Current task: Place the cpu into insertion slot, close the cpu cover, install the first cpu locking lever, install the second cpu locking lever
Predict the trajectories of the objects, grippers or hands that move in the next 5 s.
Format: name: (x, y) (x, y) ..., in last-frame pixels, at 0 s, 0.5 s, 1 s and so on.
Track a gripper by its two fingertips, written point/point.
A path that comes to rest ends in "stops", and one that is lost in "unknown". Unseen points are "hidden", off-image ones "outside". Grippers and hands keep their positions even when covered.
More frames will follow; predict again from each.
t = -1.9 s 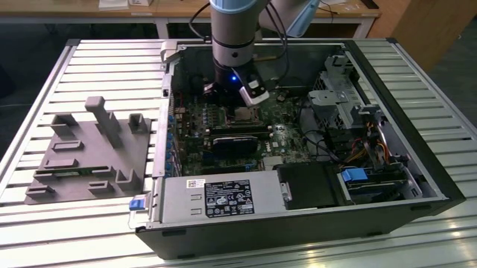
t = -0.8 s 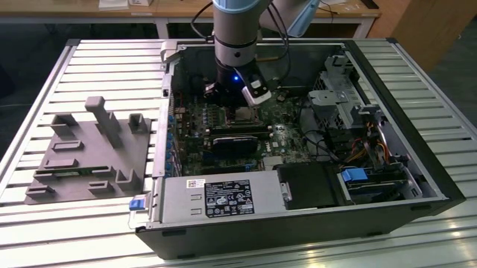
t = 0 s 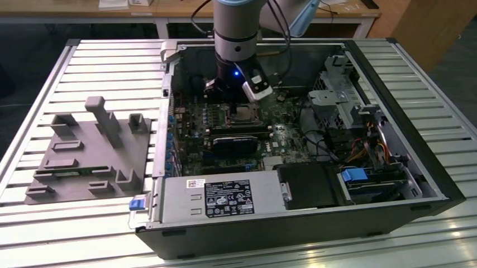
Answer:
gripper: (234, 111)/(234, 111) (235, 111)/(235, 111) (239, 111)/(239, 111) (244, 110)/(244, 110) (245, 110)/(245, 110) (245, 107)/(245, 107) (245, 104)/(245, 104) stops

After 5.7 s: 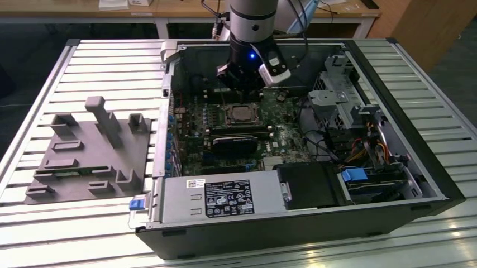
gripper: (246, 100)/(246, 100) (246, 100)/(246, 100) (243, 100)/(243, 100) (238, 100)/(238, 100) (233, 100)/(233, 100) (228, 100)/(228, 100) (223, 101)/(223, 101) (220, 99)/(219, 99) (218, 96)/(217, 96) (217, 91)/(217, 91) (216, 89)/(216, 89)

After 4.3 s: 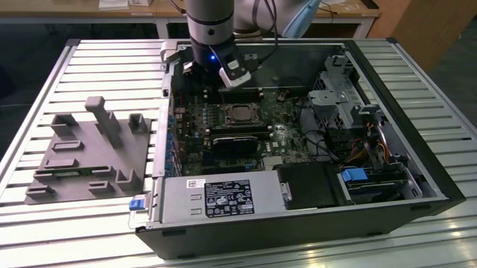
metal cpu locking lever: (223, 98) (223, 98) (223, 98) (224, 97) (229, 96) (237, 98) stops
gripper: (217, 93)/(217, 93) (216, 89)/(216, 89) (217, 89)/(216, 89) (220, 89)/(220, 89) (227, 88)/(227, 88) (232, 88)/(232, 88) (233, 88)/(233, 88) (237, 88)/(237, 88) (240, 88)/(240, 88) stops

